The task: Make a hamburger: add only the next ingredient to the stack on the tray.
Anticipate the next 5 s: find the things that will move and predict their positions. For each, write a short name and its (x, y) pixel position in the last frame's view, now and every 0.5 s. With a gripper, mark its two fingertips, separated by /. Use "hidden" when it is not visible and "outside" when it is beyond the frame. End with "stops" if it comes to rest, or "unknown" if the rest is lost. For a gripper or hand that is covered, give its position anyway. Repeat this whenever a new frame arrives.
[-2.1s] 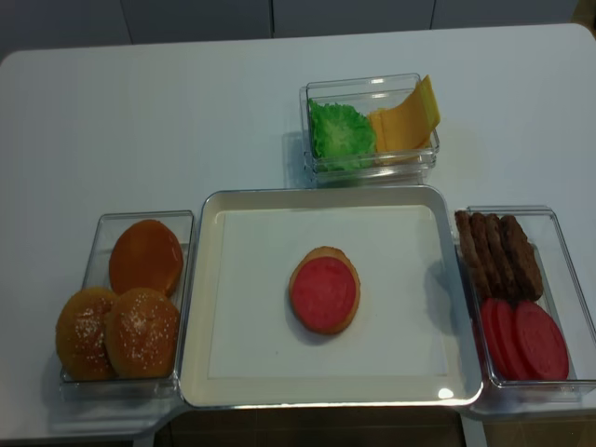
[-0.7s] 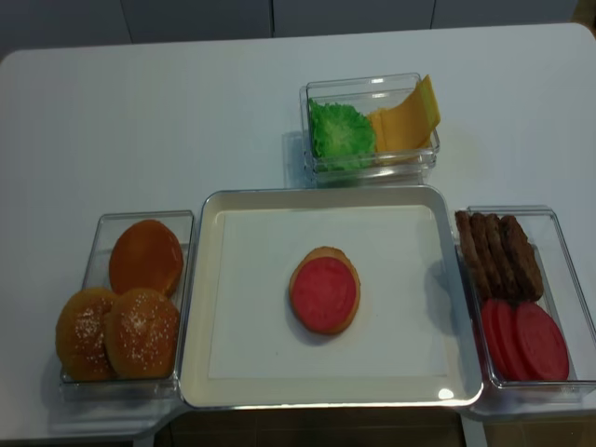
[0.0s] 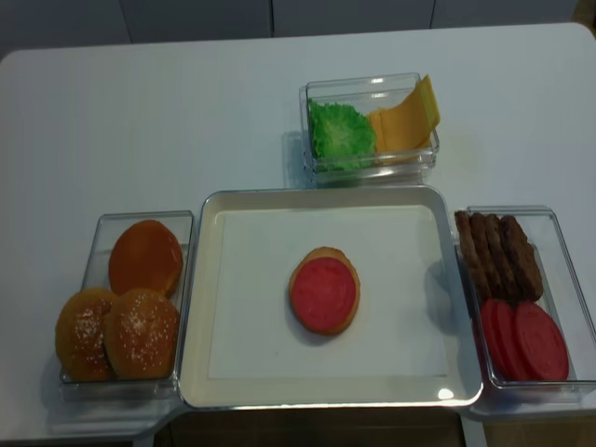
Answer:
brown burger patty: (472, 254) (472, 254) (472, 254) (472, 254) (473, 254) (473, 250) (471, 229) (429, 219) (375, 224) (348, 246) (340, 256)
black robot gripper: outside outside (482, 208)/(521, 203) (461, 236)/(496, 230) (458, 251)/(480, 247) (463, 247)/(477, 244) (464, 220)/(478, 218) (422, 214)/(436, 211) (368, 229)/(382, 223) (339, 254)/(353, 247) (330, 265)/(344, 257)

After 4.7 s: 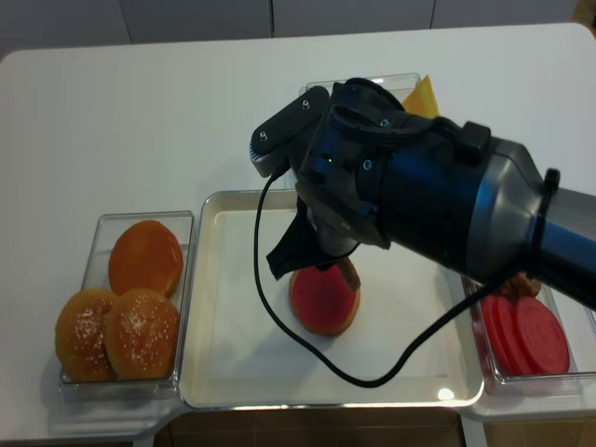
brown burger patty: (338, 253) (342, 257) (341, 259) (340, 262) (329, 278) (320, 289) stops
black robot gripper: (329, 264)/(343, 255) (331, 266)/(345, 258) (330, 269)/(346, 260) (321, 278)/(350, 261) (306, 296)/(358, 260) (334, 273)/(391, 238) (428, 215)/(479, 206) (545, 245)/(569, 243) outside outside outside

